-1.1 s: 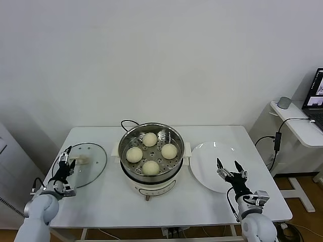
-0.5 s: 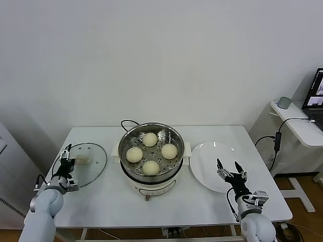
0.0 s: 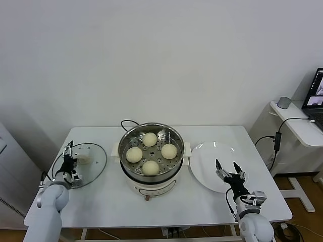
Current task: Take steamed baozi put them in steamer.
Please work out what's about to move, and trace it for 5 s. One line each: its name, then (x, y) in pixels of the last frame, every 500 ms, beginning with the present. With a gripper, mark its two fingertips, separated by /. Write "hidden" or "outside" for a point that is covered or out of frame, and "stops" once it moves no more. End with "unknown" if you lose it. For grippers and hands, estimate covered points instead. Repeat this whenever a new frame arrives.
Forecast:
glass lid with white handle: (79, 165) (79, 165) (74, 164) (69, 163) (70, 158) (92, 148) (133, 142) (152, 144) (155, 146) (153, 147) (152, 148)
robot's left gripper: (72, 142)/(76, 155) (72, 144)/(76, 155) (75, 148)/(76, 152) (67, 150)/(68, 151) (56, 142)/(57, 143) (77, 131)/(78, 132) (126, 121)/(126, 122) (150, 124)/(150, 125) (151, 126)/(151, 127) (150, 127)/(150, 128) (148, 128)/(148, 129)
robot's right gripper: (236, 164)/(219, 160) (235, 164)/(219, 161) (236, 165)/(219, 162) (236, 166)/(220, 163) (238, 166)/(221, 163) (241, 166)/(224, 163) (244, 168)/(227, 165) (246, 169)/(229, 166) stops

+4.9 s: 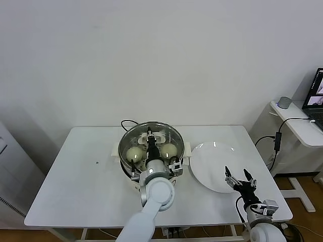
robot's left gripper: (148, 128)/(148, 129) (148, 129)/(148, 131) (147, 130)/(148, 131) (147, 131)/(147, 132) (147, 130)/(148, 136) (144, 130)/(148, 144) (134, 131)/(141, 145) (88, 140)/(106, 151) (90, 162)/(113, 167) (86, 179)/(110, 181) (86, 186)/(110, 189)
robot's right gripper: (246, 171)/(229, 167) (246, 171)/(228, 168) (245, 172)/(228, 168) (245, 172)/(228, 168) (245, 172)/(228, 168) (244, 172)/(227, 168) (243, 172)/(226, 169) (236, 167)/(218, 166) (230, 172)/(212, 172) (226, 185)/(207, 185) (224, 187)/(205, 189)

